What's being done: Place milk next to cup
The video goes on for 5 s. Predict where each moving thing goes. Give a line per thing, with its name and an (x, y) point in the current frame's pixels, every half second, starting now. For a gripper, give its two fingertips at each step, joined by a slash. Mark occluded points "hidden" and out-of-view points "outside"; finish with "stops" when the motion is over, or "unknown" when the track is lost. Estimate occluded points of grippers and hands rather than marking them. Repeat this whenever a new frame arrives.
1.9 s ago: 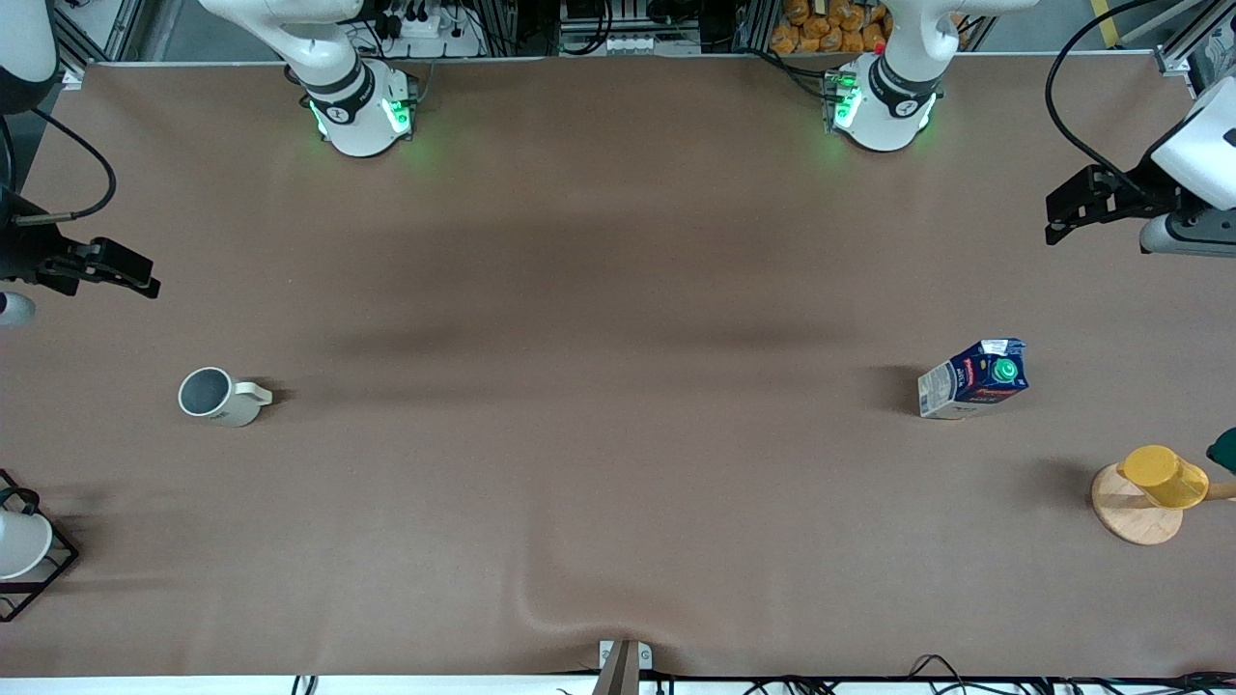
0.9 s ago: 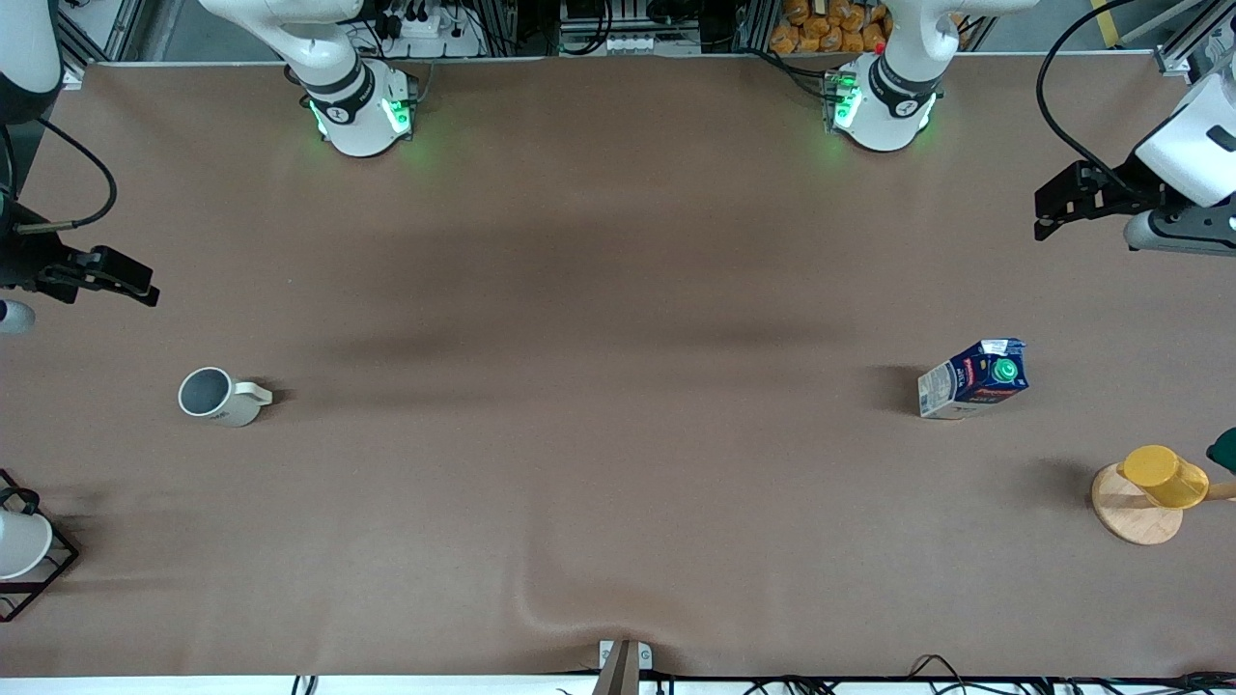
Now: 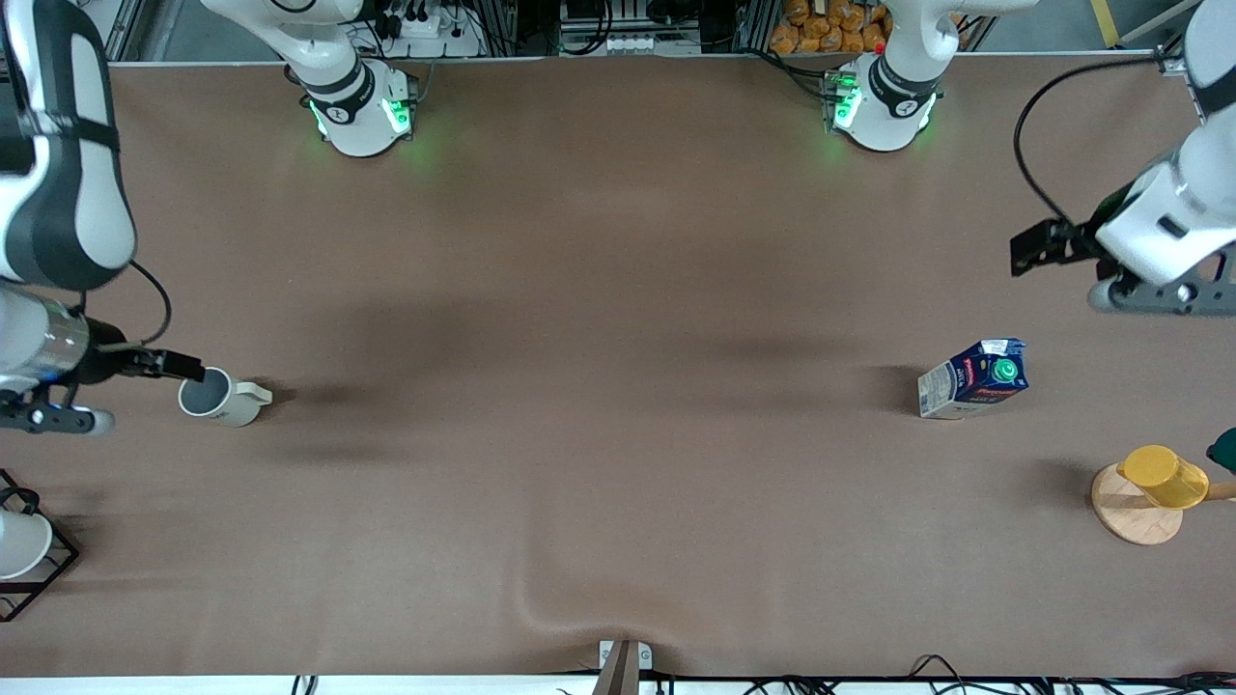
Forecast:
white mug: (222, 396) (222, 396) (222, 396) (222, 396) (221, 397) (264, 402) (317, 408) (403, 403) (525, 387) (603, 375) (629, 370)
blue and white milk carton: (973, 378) (973, 378) (973, 378) (973, 378) (973, 378) (986, 382) (1002, 387) (1010, 389) (1010, 387) (1009, 385) (983, 377)
robot's left gripper: (1017, 270)/(1096, 273) (1000, 363)/(1067, 361) (988, 384)/(1051, 381) (975, 372)/(1035, 369) (970, 364)/(1025, 360) (983, 366)/(1010, 365) (1016, 369)/(1041, 368) (1019, 367)/(1045, 365) (1019, 365)/(1045, 363) (1022, 365)/(1048, 363) (1006, 355)/(1032, 353)
robot's right gripper: (135, 369)/(198, 374) (133, 399)/(191, 391) (136, 414)/(190, 391) (160, 417)/(208, 395) (184, 414)/(207, 403) (189, 420)/(191, 419) (240, 435)/(242, 433) (387, 417)/(390, 416) (491, 390)/(494, 390) (597, 372)/(600, 372) (597, 368)/(612, 368)

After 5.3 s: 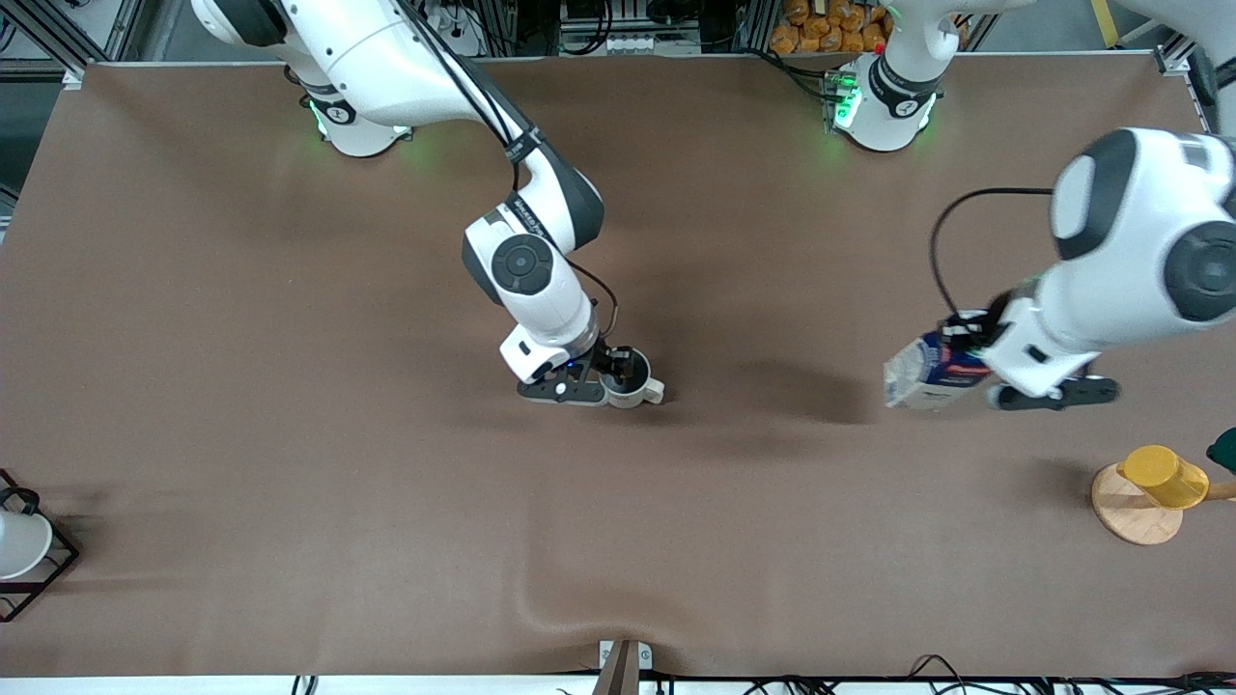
blue and white milk carton: (937, 363) (835, 337) (743, 293) (668, 265) (639, 272) (634, 288) (629, 304) (628, 313) stops
robot's left gripper: (944, 341)/(971, 338) (837, 308)/(863, 302) (745, 262)/(772, 259) (661, 228)/(685, 228) (630, 248)/(653, 248) (637, 274)/(660, 273) (622, 284)/(644, 281) (617, 295)/(639, 292) (616, 296)/(637, 292) (610, 301)/(649, 294) (591, 306)/(647, 296)
robot's right gripper: (581, 377)/(619, 379) (450, 417)/(506, 427) (262, 426)/(323, 429) (189, 378)/(253, 373) (137, 308)/(209, 303) (85, 268)/(163, 261) (77, 262)/(157, 260) (69, 266)/(149, 265) (64, 243)/(146, 246) (55, 217)/(139, 211) (58, 217)/(139, 210)

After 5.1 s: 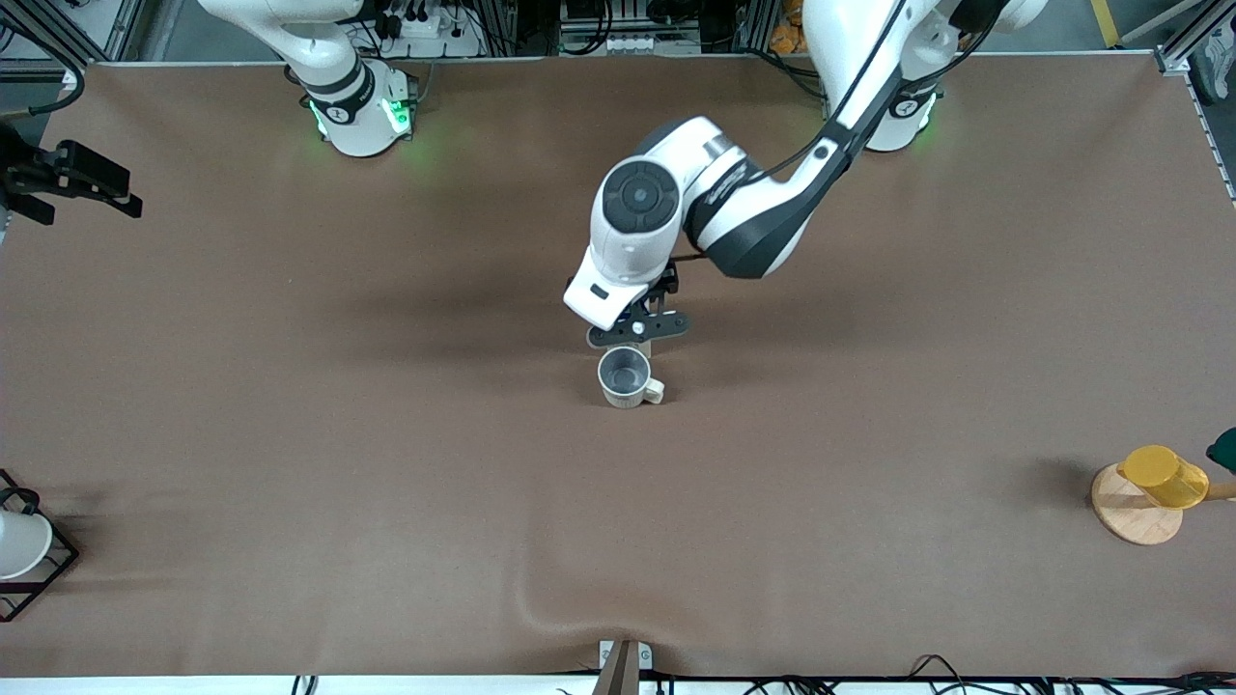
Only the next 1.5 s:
robot's left gripper: (589, 306)/(647, 296) (666, 307)/(731, 288) (844, 332)/(910, 301) (961, 278)/(1037, 265)
robot's right gripper: (57, 217)/(138, 210) (51, 219)/(132, 214) (78, 226)/(155, 223) (84, 228)/(161, 224)

